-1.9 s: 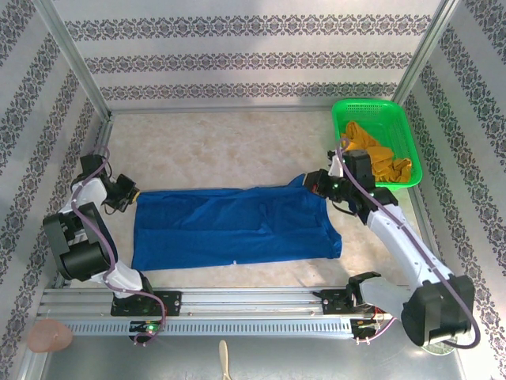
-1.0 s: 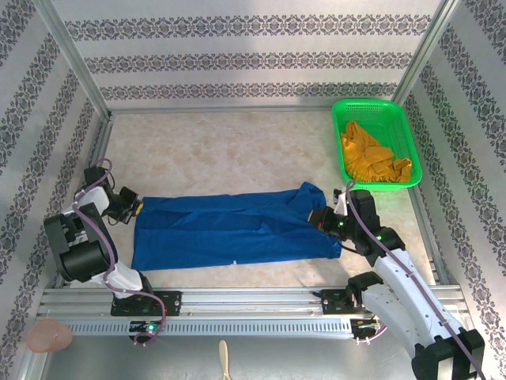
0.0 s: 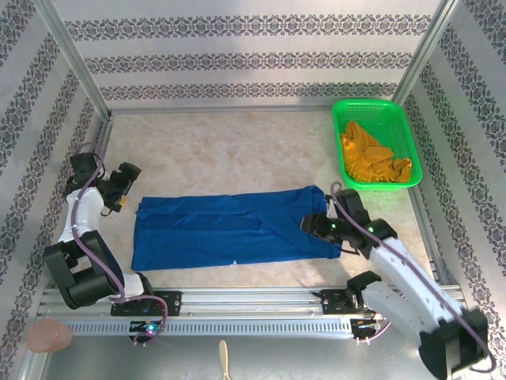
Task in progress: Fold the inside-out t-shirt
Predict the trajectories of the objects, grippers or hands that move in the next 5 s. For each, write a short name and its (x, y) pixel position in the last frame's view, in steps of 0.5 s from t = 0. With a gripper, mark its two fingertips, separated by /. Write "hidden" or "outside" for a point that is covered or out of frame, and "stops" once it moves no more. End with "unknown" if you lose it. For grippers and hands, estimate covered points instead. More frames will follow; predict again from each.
robot's left gripper: (126, 197)/(139, 175) (145, 197)/(161, 176) (145, 198)/(161, 176) (146, 199)/(162, 178) (147, 201)/(162, 180) stops
robot's right gripper: (304, 225)/(313, 229) (275, 204)/(286, 205) (280, 208)/(281, 208) (278, 209)/(278, 209) (276, 240)/(284, 240) (288, 232)/(299, 233) (270, 246)/(282, 243) (263, 244)/(273, 241) (264, 242)/(264, 241) (250, 251)/(253, 251) (277, 234)/(286, 234)

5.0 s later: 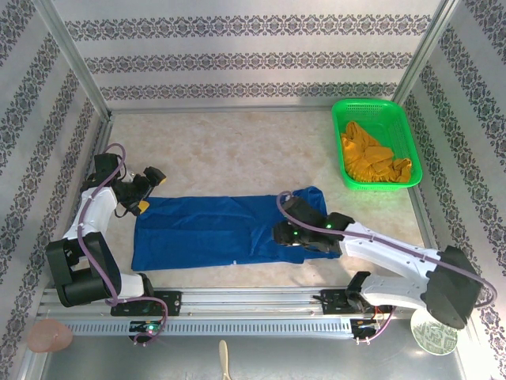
blue t-shirt: (236, 230) (236, 230) (240, 227) (244, 225) (246, 224) (246, 224) (246, 223) (245, 218) stops
robot's left gripper: (149, 203)/(164, 181) (140, 209)/(158, 189) (141, 211)/(159, 191) (155, 219)/(172, 199) (139, 186)/(159, 169) (151, 198)/(159, 193) (154, 200)/(155, 199) (147, 183)/(157, 177) (159, 178)/(165, 174) (169, 195)/(175, 191) (159, 182)/(167, 176)
robot's right gripper: (276, 234)/(285, 234) (304, 212)/(319, 216) (298, 194)/(311, 197) (322, 186)/(322, 187) (310, 182)/(319, 186) (298, 209)/(307, 213) (297, 210)/(306, 215) (299, 208)/(307, 215) (298, 208)/(307, 215) (298, 208)/(307, 215) (305, 204)/(314, 210)

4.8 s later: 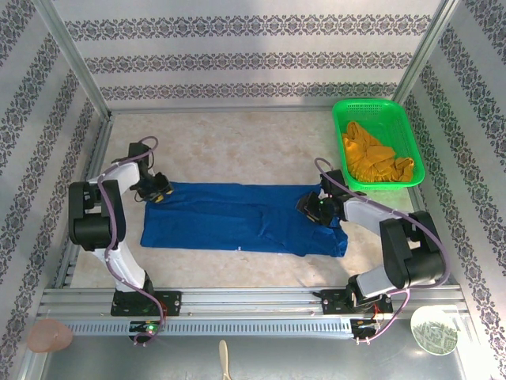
blue t-shirt: (244, 218) (239, 219) (234, 219) (230, 220) (230, 220) (230, 220) (229, 220) (229, 220) (236, 221) (249, 221) (246, 219)
robot's left gripper: (163, 197)/(169, 192) (184, 204)/(192, 197) (175, 218)/(182, 210) (169, 198)/(178, 188) (231, 209)/(243, 204) (245, 220)/(257, 215) (246, 220)/(258, 215) (250, 219)/(261, 214) (217, 199)/(228, 193) (217, 202)/(229, 196) (184, 202)/(196, 194)
robot's right gripper: (300, 208)/(308, 215) (300, 206)/(309, 211) (297, 234)/(306, 240) (318, 199)/(336, 211) (309, 208)/(327, 218) (305, 215)/(323, 225) (296, 221)/(309, 228) (299, 223)/(303, 225) (316, 217)/(316, 218) (328, 212)/(328, 212) (305, 207)/(305, 207)

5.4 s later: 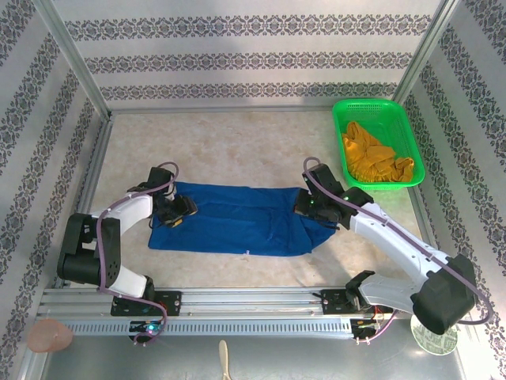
blue t-shirt: (241, 219) (261, 219) (258, 221) (240, 221) (229, 220) (223, 219) (220, 217) (219, 216) (219, 216) (223, 216) (237, 218)
robot's left gripper: (182, 220)/(194, 212) (198, 223)/(209, 216) (185, 205)/(200, 196) (184, 215)/(199, 207) (189, 209)/(203, 201) (190, 208)/(204, 200) (164, 186)/(180, 174) (195, 208)/(215, 202) (211, 216)/(232, 215) (198, 216)/(198, 216) (181, 230)/(196, 222)
robot's right gripper: (299, 205)/(299, 205) (330, 201)/(331, 201) (317, 200)/(317, 200) (275, 200)/(276, 200) (229, 200)/(229, 200) (206, 200)/(207, 200) (193, 183)/(211, 183) (267, 193)/(284, 197) (259, 195)/(274, 200) (268, 197)/(268, 197) (290, 206)/(290, 206)

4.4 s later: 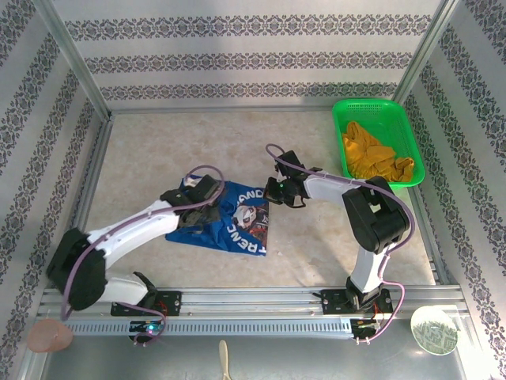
blue t-shirt: (220, 215) (234, 217) (248, 220) (257, 221) (258, 222) (259, 222) (259, 222) (259, 222) (255, 222) (249, 222) (249, 222)
robot's left gripper: (208, 213)/(208, 213) (176, 233)/(191, 224) (215, 225)/(229, 218) (215, 189)/(229, 182) (210, 188)/(224, 181) (206, 193)/(221, 186) (206, 200)/(220, 193) (220, 200)/(233, 195) (219, 212)/(233, 207) (209, 194)/(226, 188) (215, 183)/(232, 175)
robot's right gripper: (266, 198)/(267, 198) (284, 203)/(284, 203) (307, 226)/(307, 226) (291, 234)/(302, 240) (264, 205)/(281, 207) (269, 207)/(270, 207) (259, 168)/(273, 169) (281, 199)/(288, 200) (285, 225)/(289, 226) (279, 226)/(285, 228) (263, 181)/(276, 179)

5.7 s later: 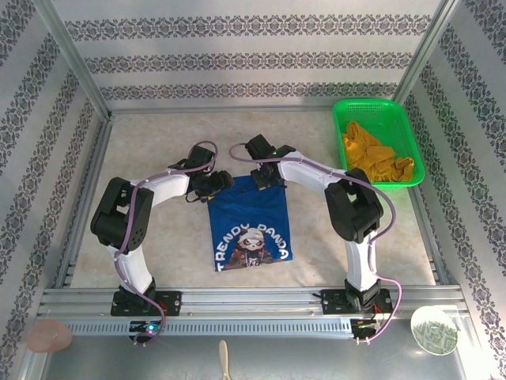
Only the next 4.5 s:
blue t-shirt: (249, 222) (251, 219) (251, 220) (254, 217) stops
robot's left gripper: (215, 194)/(230, 186) (216, 193)/(231, 184) (222, 173)/(238, 164) (224, 184)/(240, 176) (215, 168)/(233, 159) (212, 175)/(231, 166) (197, 182)/(218, 171) (206, 193)/(227, 183) (207, 193)/(228, 184) (212, 194)/(234, 187)
robot's right gripper: (267, 181)/(267, 181) (267, 166)/(270, 165) (272, 172)/(279, 173) (275, 189)/(280, 192) (277, 175)/(283, 178) (284, 236)/(288, 239) (284, 175)/(301, 183) (287, 183)/(303, 191) (283, 184)/(298, 191) (283, 185)/(298, 191)

